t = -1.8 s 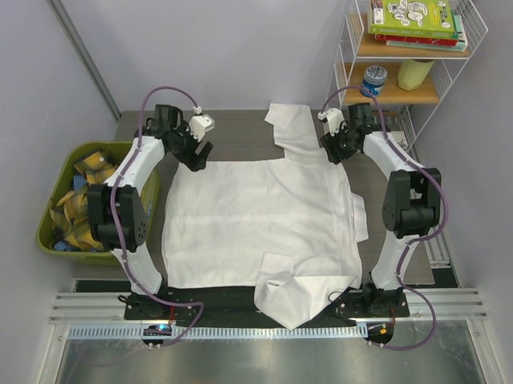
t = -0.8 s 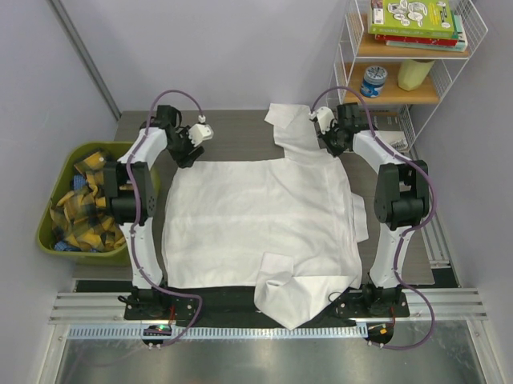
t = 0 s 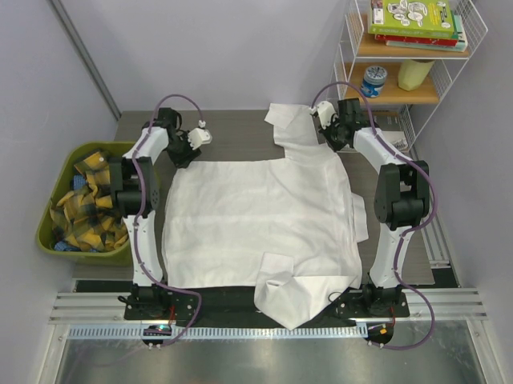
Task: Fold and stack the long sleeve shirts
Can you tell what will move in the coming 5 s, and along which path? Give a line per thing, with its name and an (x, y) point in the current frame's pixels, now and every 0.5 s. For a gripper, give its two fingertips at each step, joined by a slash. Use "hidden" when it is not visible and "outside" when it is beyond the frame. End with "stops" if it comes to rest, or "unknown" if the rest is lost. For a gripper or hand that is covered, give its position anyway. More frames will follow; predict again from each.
white long sleeve shirt: (268, 222) (268, 221) (268, 221) (268, 225) (268, 232) (269, 234) (269, 234) (270, 234) (274, 233) stops
robot's left gripper: (183, 157)/(187, 167) (186, 163)/(186, 163) (183, 158)/(183, 158) (175, 172)/(176, 172) (173, 196)/(173, 196) (173, 205)/(173, 210) (174, 186)/(178, 193) (179, 198)/(183, 203) (187, 188)/(195, 199) (194, 157)/(209, 174) (191, 176)/(200, 191)
robot's right gripper: (329, 145)/(329, 145) (330, 141)/(330, 141) (332, 139)/(332, 139) (338, 149)/(338, 149) (340, 183)/(340, 183) (339, 198)/(339, 197) (346, 185)/(349, 182) (356, 203)/(357, 202) (345, 182)/(354, 175) (305, 165)/(315, 156) (307, 184)/(315, 175)

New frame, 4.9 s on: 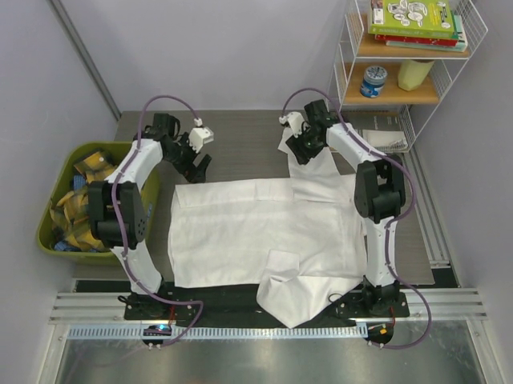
robot's left gripper: (193, 165)/(206, 180) (186, 199)/(189, 210) (180, 201)/(183, 212) (181, 201)/(182, 204) (181, 203)/(181, 203) (176, 201)/(176, 201) (179, 192)/(183, 203) (192, 170)/(203, 184) (192, 155)/(208, 173) (191, 154)/(208, 172) (199, 122)/(217, 147)
robot's right gripper: (299, 164)/(308, 154) (314, 197)/(320, 188) (318, 206)/(323, 198) (322, 197)/(322, 197) (323, 198)/(323, 198) (322, 207)/(322, 207) (317, 201)/(322, 192) (304, 155)/(313, 146) (296, 162)/(305, 153) (300, 157)/(300, 157) (301, 132)/(301, 132)

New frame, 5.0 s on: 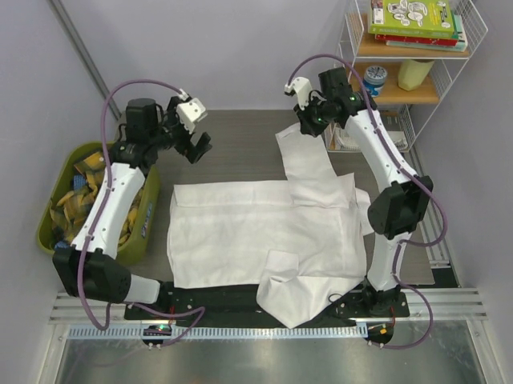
white long sleeve shirt: (273, 233) (273, 237) (273, 240) (272, 242) (272, 242) (272, 242) (272, 242) (272, 242) (272, 242) (272, 237) (271, 221)
robot's left gripper: (194, 122)/(213, 146) (271, 149)/(284, 182) (290, 167)/(291, 168) (282, 213)/(282, 214) (290, 254)/(290, 254) (269, 193)/(269, 193) (230, 200)/(230, 200) (209, 201)/(218, 204) (197, 194)/(209, 200) (199, 203)/(208, 208) (204, 188)/(218, 195)
robot's right gripper: (301, 132)/(301, 132) (301, 154)/(301, 153) (303, 168)/(303, 168) (324, 167)/(337, 155) (332, 180)/(338, 176) (335, 187)/(339, 184) (341, 191)/(345, 188) (342, 194)/(347, 190) (333, 192)/(339, 187) (330, 204)/(335, 199) (319, 189)/(332, 177)

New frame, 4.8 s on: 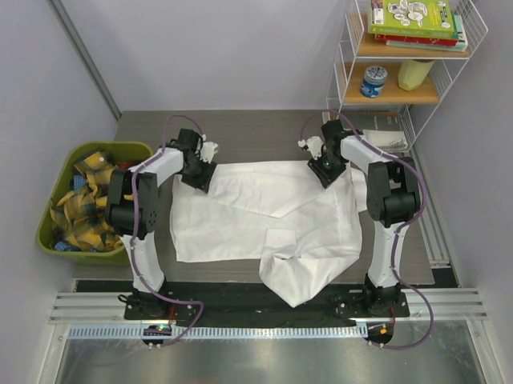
white long sleeve shirt: (271, 221) (271, 221) (271, 221) (271, 221) (271, 221) (271, 220) (271, 219) (270, 213) stops
robot's left gripper: (198, 188)/(208, 192) (238, 203)/(246, 221) (268, 236)/(271, 253) (282, 247)/(285, 258) (279, 227)/(282, 243) (277, 233)/(278, 242) (280, 225)/(280, 225) (274, 187)/(274, 188) (272, 178)/(272, 178) (268, 177)/(268, 177) (266, 176)/(267, 177)
robot's right gripper: (325, 187)/(332, 181) (324, 207)/(334, 194) (327, 237)/(336, 226) (327, 239)/(336, 226) (329, 238)/(338, 226) (330, 237)/(339, 226) (330, 235)/(340, 223) (326, 226)/(335, 206) (313, 226)/(321, 209) (314, 218)/(324, 201) (310, 210)/(310, 210)

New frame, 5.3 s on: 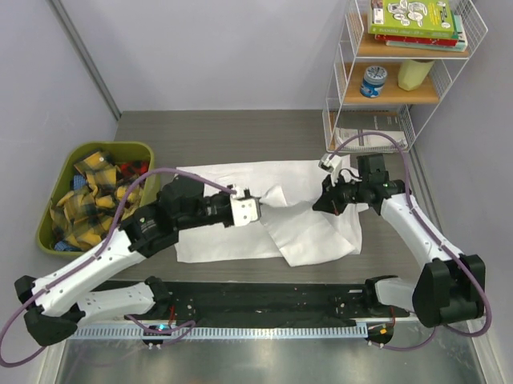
white long sleeve shirt: (269, 210) (269, 211) (270, 213) (270, 213) (271, 211) (273, 206) (271, 199) (270, 194) stops
robot's left gripper: (264, 201)/(264, 202) (254, 250)/(250, 271) (193, 255)/(192, 269) (188, 255)/(186, 267) (185, 258)/(185, 258) (183, 232)/(183, 233) (187, 210)/(187, 210) (186, 204)/(186, 204) stops
robot's right gripper: (314, 207)/(314, 207) (325, 214)/(325, 213) (338, 228)/(338, 228) (342, 229)/(342, 229) (343, 227)/(343, 227) (343, 199)/(343, 199) (335, 159)/(335, 159) (331, 146)/(331, 146) (328, 146)/(328, 146) (321, 149)/(321, 148) (314, 147)/(314, 147)

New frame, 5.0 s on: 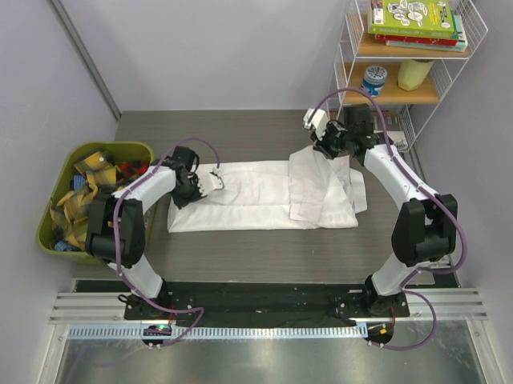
robot's left gripper: (185, 206)/(185, 206) (177, 192)/(183, 201) (176, 214)/(185, 226) (175, 220)/(183, 233) (173, 229)/(173, 230) (175, 221)/(179, 234) (196, 194)/(205, 211) (199, 191)/(209, 208) (231, 186)/(241, 212) (280, 175)/(290, 206) (283, 168)/(291, 194)
robot's right gripper: (314, 147)/(314, 147) (324, 158)/(338, 136) (348, 220)/(357, 210) (348, 222)/(349, 221) (359, 226)/(360, 226) (355, 216)/(362, 212) (322, 212)/(333, 210) (314, 212)/(321, 213) (305, 176)/(305, 176) (300, 163)/(300, 163) (298, 163)/(298, 163)

